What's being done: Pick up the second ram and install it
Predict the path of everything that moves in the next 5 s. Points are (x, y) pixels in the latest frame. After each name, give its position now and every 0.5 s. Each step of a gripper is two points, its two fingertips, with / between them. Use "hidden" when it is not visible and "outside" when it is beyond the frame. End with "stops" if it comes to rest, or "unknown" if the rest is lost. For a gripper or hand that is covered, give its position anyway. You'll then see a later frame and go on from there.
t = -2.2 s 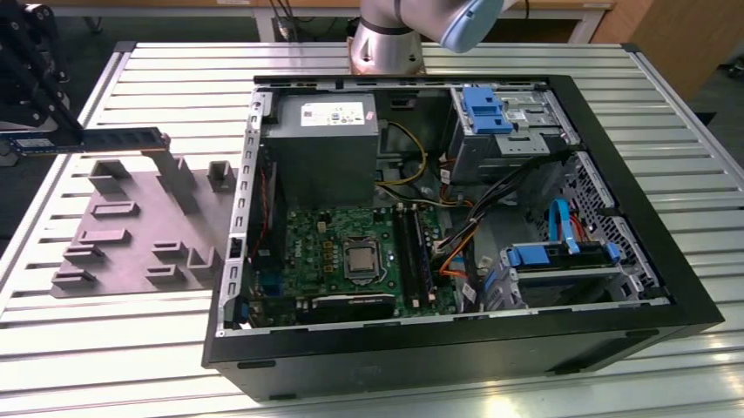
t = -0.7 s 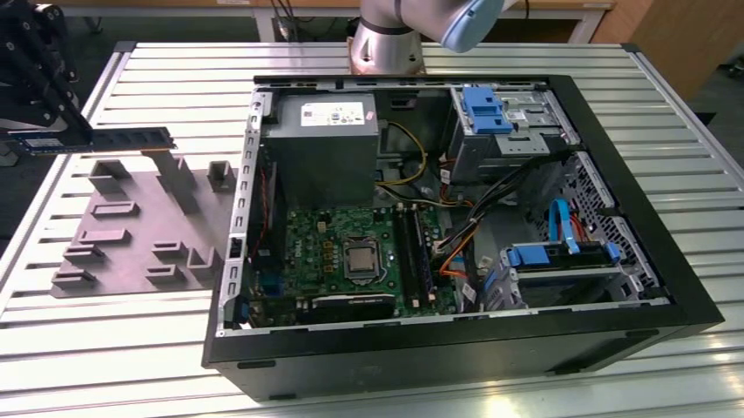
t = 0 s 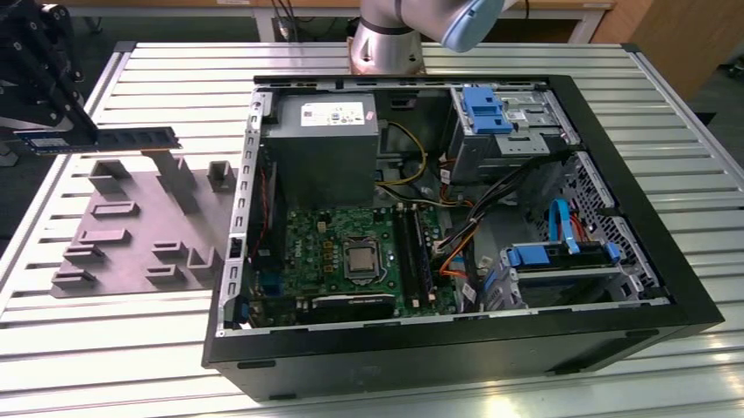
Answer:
blue RAM stick: (98, 140) (101, 140) (104, 140) (106, 140) (109, 140) (113, 139) (116, 139) (121, 139) (124, 139) (131, 139) (138, 139)
gripper: (93, 150)/(92, 154) (97, 150)/(95, 154) (100, 150)/(98, 154) (102, 150)/(101, 154) (105, 150)/(104, 154) (108, 150)/(107, 153) (112, 150)/(110, 153) (115, 150)/(114, 153) (120, 150)/(118, 153) (124, 150)/(123, 153) (131, 149)/(129, 153)

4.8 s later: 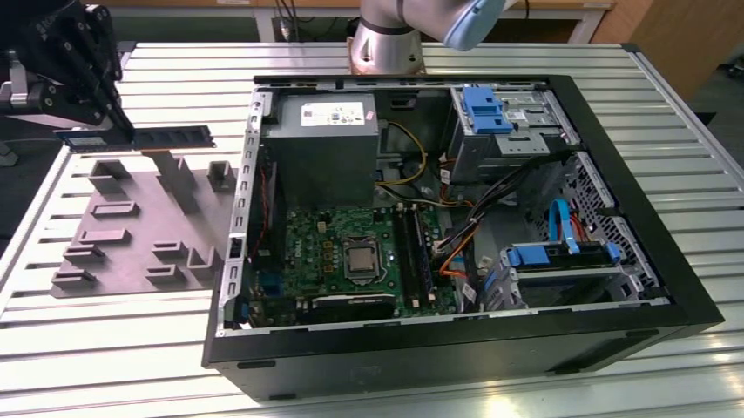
blue RAM stick: (135, 139) (143, 139) (152, 138) (160, 138) (167, 138) (174, 138) (182, 138) (188, 137) (194, 137) (199, 137) (203, 137)
gripper: (128, 149)/(126, 153) (135, 149)/(134, 153) (143, 149)/(142, 152) (151, 149)/(150, 152) (158, 148)/(157, 152) (166, 148)/(165, 152) (173, 148)/(172, 151) (180, 148)/(180, 151) (187, 148)/(186, 151) (191, 147)/(190, 151) (195, 147)/(194, 151)

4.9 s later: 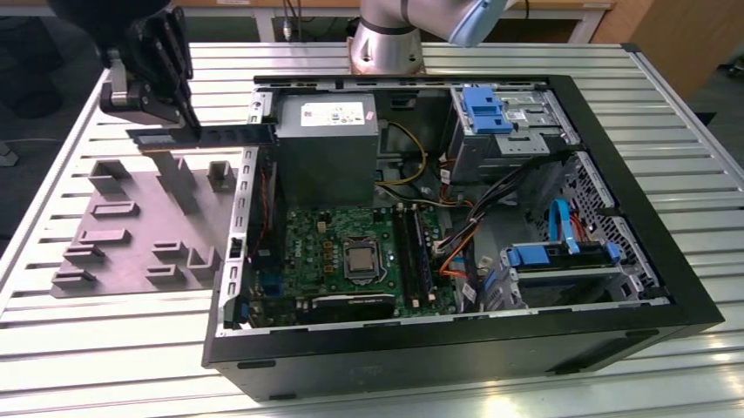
blue RAM stick: (202, 137) (207, 137) (212, 137) (216, 137) (222, 137) (229, 136) (235, 136) (240, 136) (245, 136) (250, 136) (255, 135)
gripper: (194, 147)/(193, 151) (199, 147)/(198, 150) (203, 147)/(202, 150) (208, 147)/(207, 150) (214, 147)/(213, 150) (220, 146)/(219, 150) (226, 146)/(225, 150) (231, 146)/(231, 149) (236, 146)/(235, 149) (240, 146)/(240, 149) (244, 146)/(244, 149)

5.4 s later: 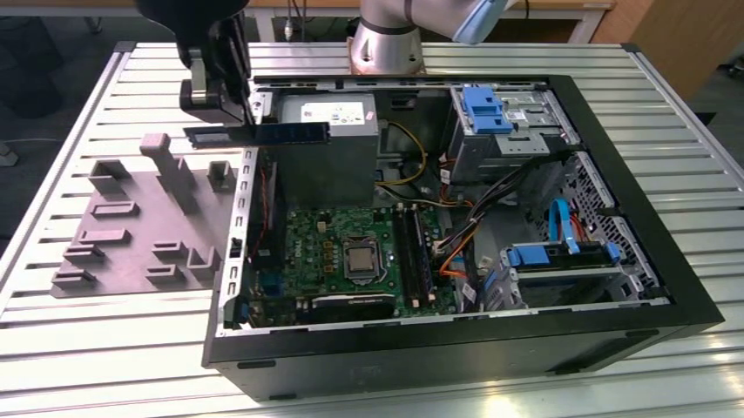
blue RAM stick: (258, 135) (262, 135) (266, 135) (269, 135) (273, 135) (277, 135) (281, 135) (286, 135) (291, 134) stops
gripper: (248, 146)/(247, 149) (251, 145)/(251, 149) (255, 145)/(255, 148) (259, 145)/(259, 148) (263, 145)/(262, 148) (267, 145)/(266, 148) (271, 145)/(270, 148) (275, 145)/(275, 148) (280, 144)/(280, 148) stops

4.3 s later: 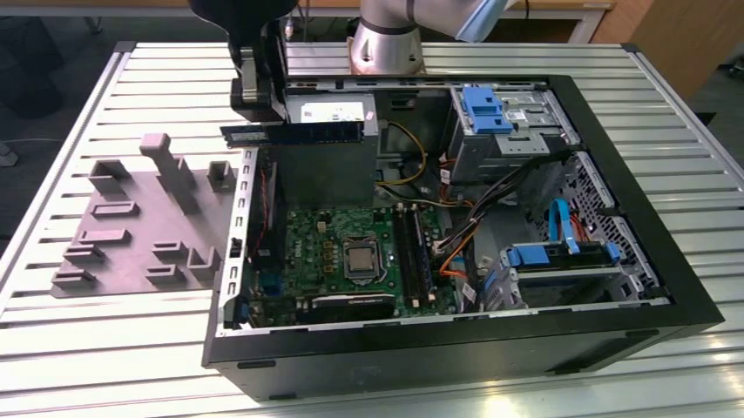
blue RAM stick: (293, 134) (295, 134) (298, 134) (301, 134) (304, 134) (307, 134) (311, 134) (314, 134) (317, 134) (321, 133) (325, 133)
gripper: (282, 144)/(282, 148) (285, 144)/(284, 147) (287, 144)/(287, 147) (290, 144)/(290, 147) (293, 144)/(293, 147) (296, 144)/(296, 147) (299, 144)/(299, 147) (302, 144)/(302, 147) (306, 144)/(306, 147) (309, 143)/(309, 147) (315, 143)/(315, 146)

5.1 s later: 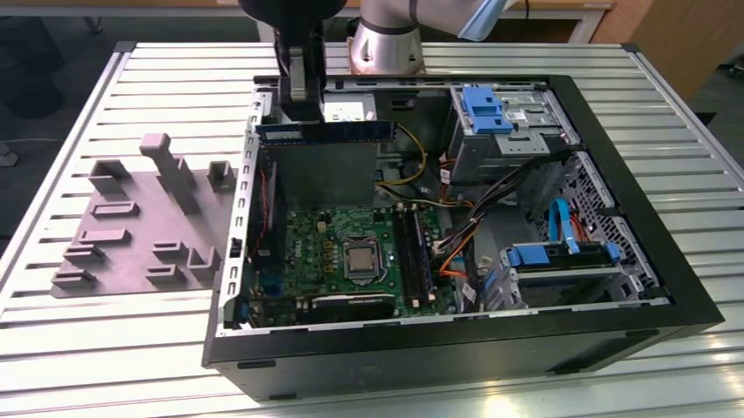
blue RAM stick: (325, 132) (329, 132) (333, 132) (336, 132) (339, 132) (343, 132) (346, 132) (348, 132) (351, 132) stops
gripper: (315, 143)/(315, 146) (319, 143)/(319, 146) (322, 143)/(322, 146) (325, 143)/(325, 146) (328, 143)/(328, 146) (330, 143)/(330, 146) (333, 143)/(333, 146) (336, 143)/(336, 146) stops

